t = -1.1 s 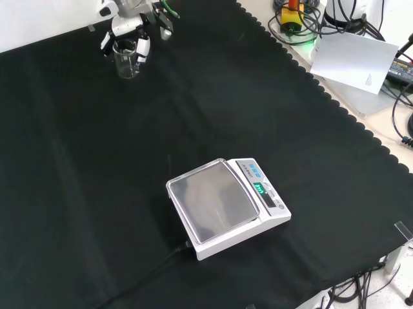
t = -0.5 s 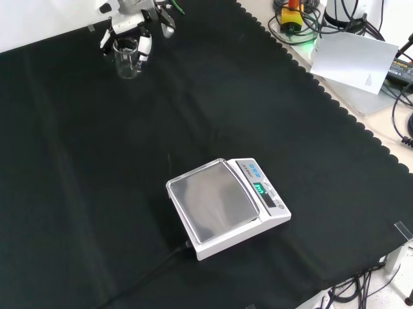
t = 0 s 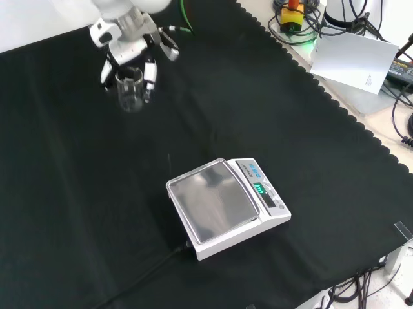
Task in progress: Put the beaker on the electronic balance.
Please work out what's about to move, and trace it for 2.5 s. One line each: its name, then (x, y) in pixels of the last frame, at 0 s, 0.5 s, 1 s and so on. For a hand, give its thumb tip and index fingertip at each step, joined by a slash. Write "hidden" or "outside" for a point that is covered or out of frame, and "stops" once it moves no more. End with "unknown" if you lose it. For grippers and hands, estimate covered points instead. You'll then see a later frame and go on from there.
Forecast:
clear glass beaker: (130, 89) (168, 142) (203, 163) (211, 171) stops
white robot hand: (146, 100)/(110, 91) (190, 149)/(150, 153) (224, 166)/(188, 176) (231, 172)/(196, 184) (234, 172)/(195, 187) (237, 163)/(181, 187)

